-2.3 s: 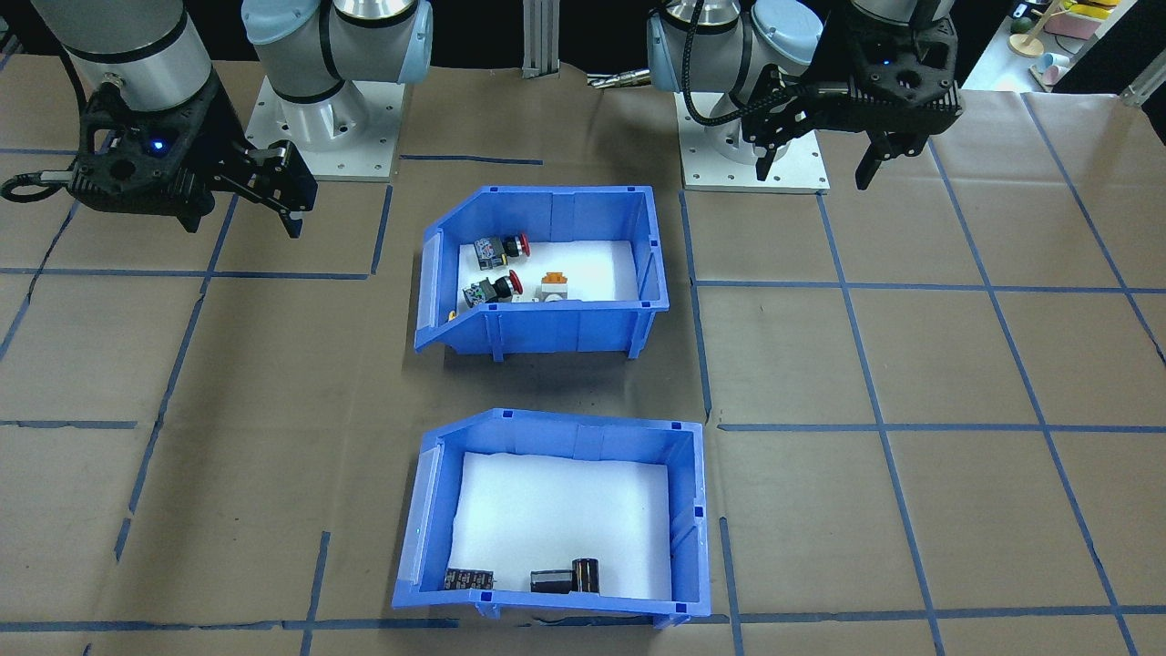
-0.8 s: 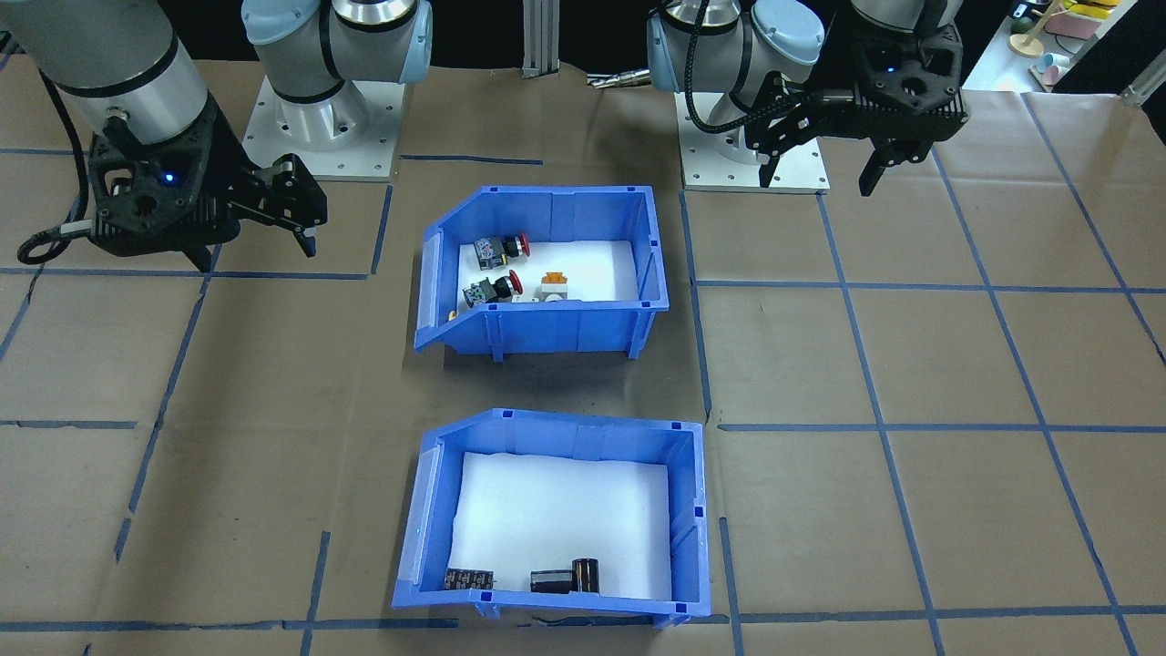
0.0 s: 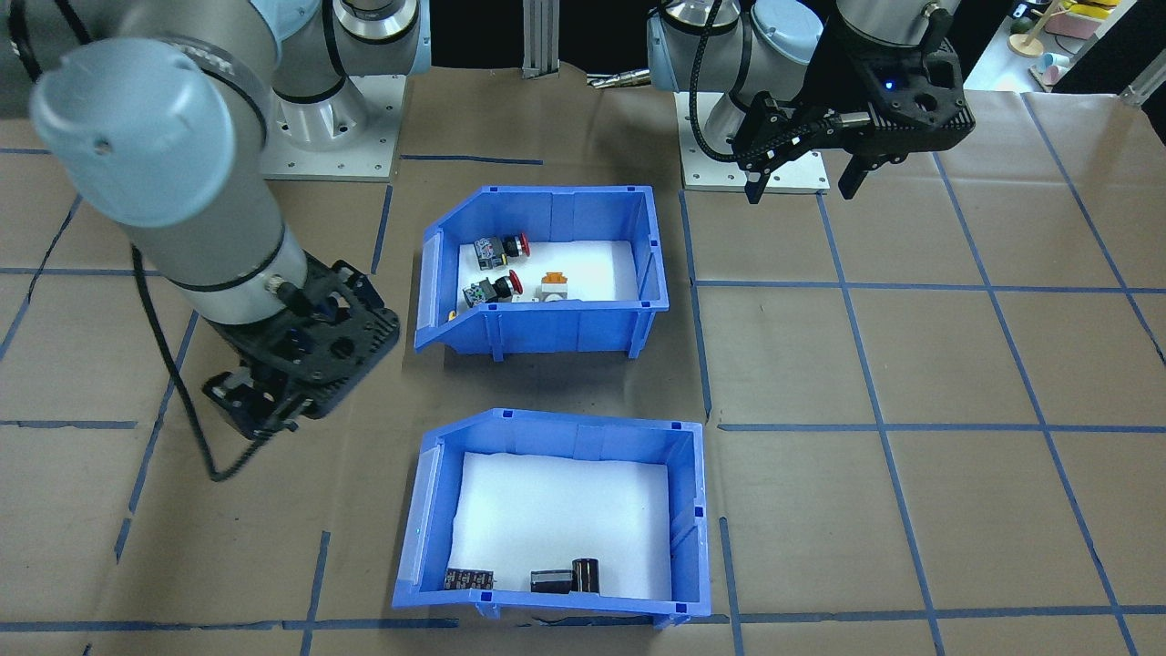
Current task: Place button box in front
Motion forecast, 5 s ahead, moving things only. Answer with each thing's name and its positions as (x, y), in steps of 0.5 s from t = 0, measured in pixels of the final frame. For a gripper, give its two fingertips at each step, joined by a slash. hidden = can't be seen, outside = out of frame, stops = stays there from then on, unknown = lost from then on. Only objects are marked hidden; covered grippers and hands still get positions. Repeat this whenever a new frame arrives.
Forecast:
blue bin with push buttons: (545, 273) (545, 273) (545, 273) (545, 273) (545, 273) (545, 273) (545, 273) (545, 270) (546, 296) (550, 374) (554, 452)
blue bin with black capacitors: (556, 518) (556, 518) (556, 518) (556, 518) (556, 518) (540, 525) (520, 535) (383, 551) (258, 541) (216, 481) (175, 420)
left gripper: (273, 434)/(357, 386) (423, 470)/(467, 434) (571, 505)/(574, 481) (583, 492)/(585, 473) (595, 480)/(597, 465) (582, 479)/(583, 465) (562, 481)/(562, 468) (410, 492)/(416, 477) (267, 479)/(278, 463) (210, 417)/(219, 403) (153, 355)/(161, 344)
right gripper: (752, 202)/(847, 197) (681, 183)/(737, 171) (610, 164)/(628, 146) (604, 179)/(615, 160) (597, 193)/(603, 173) (589, 202)/(592, 184) (581, 208)/(583, 195) (565, 214)/(567, 202) (558, 243)/(560, 232) (568, 316)/(571, 304) (578, 388)/(581, 376)

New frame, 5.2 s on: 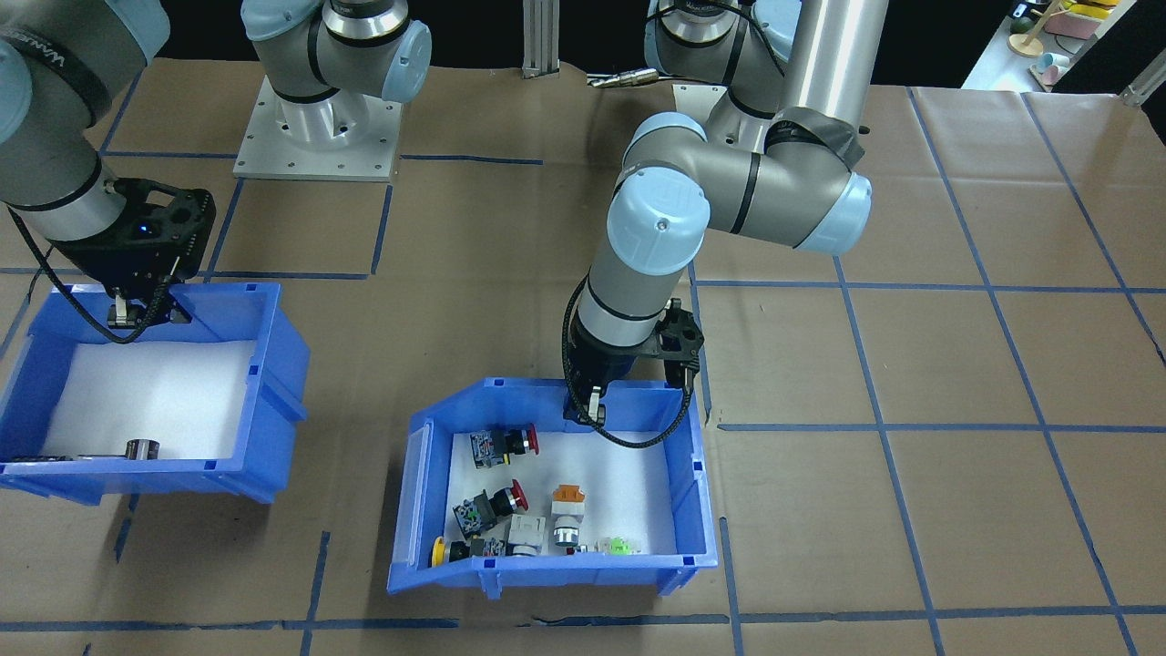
blue bin with push buttons: (556, 488) (523, 511) (513, 519) (505, 524) stops
blue bin with black capacitors: (155, 392) (158, 385) (162, 376) (167, 367) (199, 329) (236, 292) (281, 278) (352, 262) (399, 268) (445, 277) (486, 284)
left gripper: (126, 326)/(133, 315) (131, 321)/(138, 310) (137, 312)/(144, 301) (143, 302)/(150, 291) (182, 261)/(188, 251) (226, 222)/(232, 213) (280, 209)/(285, 200) (370, 196)/(374, 187) (420, 206)/(423, 196) (466, 217)/(469, 207) (508, 229)/(510, 217)
right gripper: (583, 423)/(587, 410) (556, 449)/(561, 436) (546, 461)/(553, 443) (540, 471)/(549, 448) (604, 403)/(673, 383) (679, 330)/(799, 316) (760, 275)/(858, 283) (765, 243)/(865, 255) stops

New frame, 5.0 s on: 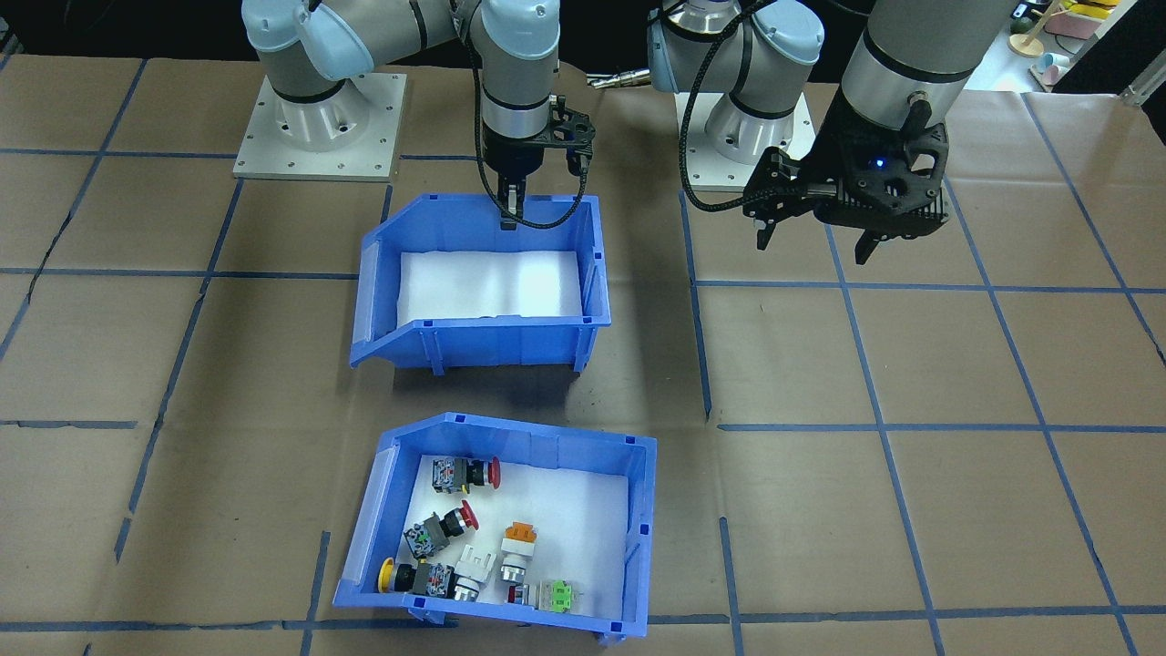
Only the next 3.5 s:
left gripper: (508, 228)/(510, 217) (504, 239)/(508, 221) (447, 245)/(470, 222) (351, 246)/(408, 221) (255, 248)/(347, 221) (222, 241)/(324, 225) (210, 232)/(314, 232) (198, 223)/(303, 238)
right gripper: (762, 248)/(860, 262) (764, 248)/(864, 261) (766, 246)/(866, 259) (766, 242)/(866, 255) (767, 238)/(867, 252) (763, 232)/(861, 246) (757, 224)/(854, 238) (751, 217)/(846, 230)

